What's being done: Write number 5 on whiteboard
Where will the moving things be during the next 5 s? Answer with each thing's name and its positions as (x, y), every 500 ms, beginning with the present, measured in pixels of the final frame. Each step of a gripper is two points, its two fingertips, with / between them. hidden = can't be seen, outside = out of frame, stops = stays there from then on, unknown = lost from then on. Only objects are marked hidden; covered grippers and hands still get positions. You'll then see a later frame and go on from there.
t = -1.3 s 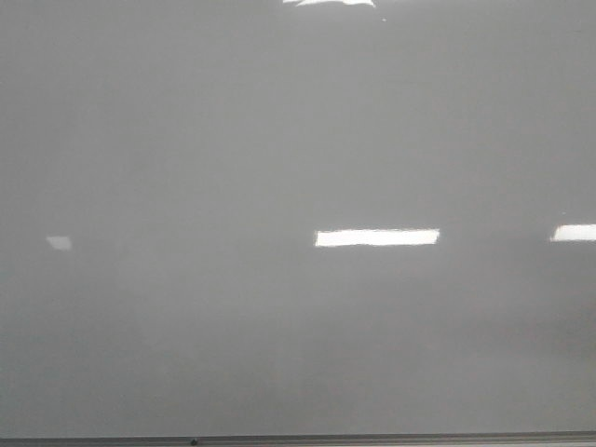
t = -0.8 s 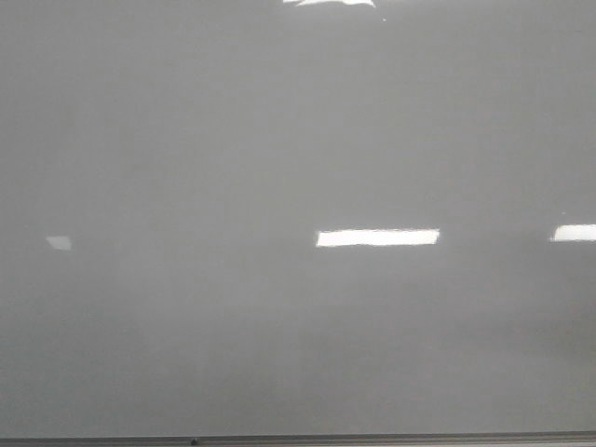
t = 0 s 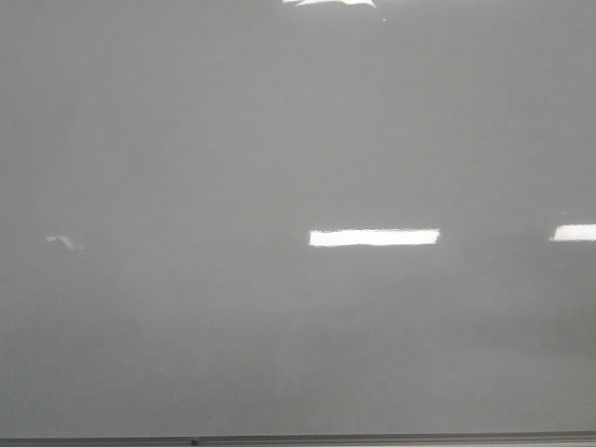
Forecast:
whiteboard marker with taped magnet: hidden hidden hidden hidden hidden hidden hidden (50, 71) (169, 109) (228, 129) (232, 129)
left gripper: outside outside outside outside outside outside outside (48, 111)/(39, 91) (143, 158)/(151, 138) (192, 182)/(209, 162) (198, 182)/(215, 161)
right gripper: outside outside outside outside outside outside outside outside (538, 67)/(572, 96) (353, 143)/(388, 163) (287, 130)/(322, 149)

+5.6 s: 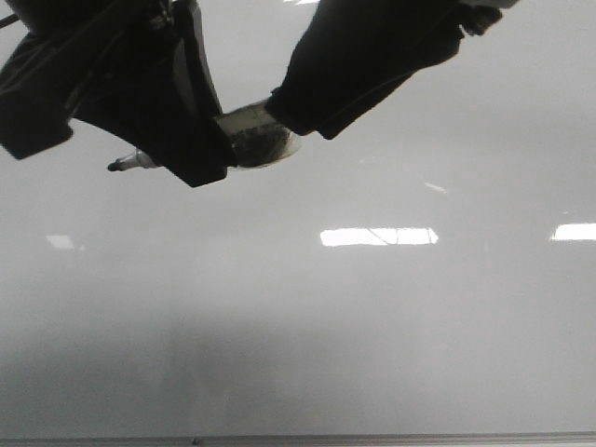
whiteboard marker with taped magnet: (242, 124) (402, 86) (526, 39) (436, 5) (396, 24) (386, 94) (420, 186) (407, 137) (393, 83) (426, 40) (413, 25)
left gripper: (209, 177)/(226, 156) (229, 159)/(248, 136) (245, 144)/(266, 119) (243, 145)/(266, 121) (243, 145)/(265, 122) (242, 146)/(264, 122) (242, 146)/(264, 122) (242, 146)/(265, 122) (243, 146)/(265, 122) (244, 146)/(266, 122) (242, 117)/(264, 93)
right gripper: (282, 117)/(321, 129) (449, 77)/(473, 93) (578, 32)/(593, 48) outside (425, 24)/(444, 34) (419, 96)/(440, 106) (457, 200)/(479, 216) (440, 151)/(461, 164) (422, 97)/(441, 108) (451, 57)/(473, 69) (452, 41)/(485, 55)

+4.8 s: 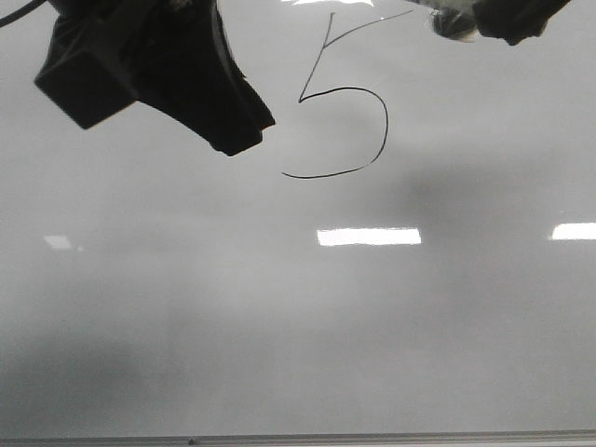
whiteboard marker with taped magnet: (456, 11) (335, 49) (279, 45) (277, 32) (257, 42) (53, 13) hidden hidden hidden hidden hidden
left gripper: (245, 145)/(266, 121) (236, 66)/(260, 43) (227, 52)/(255, 25) (231, 63)/(261, 33) (212, 65)/(241, 37) outside outside outside outside outside outside
right gripper: (483, 24)/(511, 36) (397, 71)/(436, 87) (353, 72)/(399, 93) (353, 55)/(403, 77) (381, 35)/(424, 62) outside outside outside outside outside outside

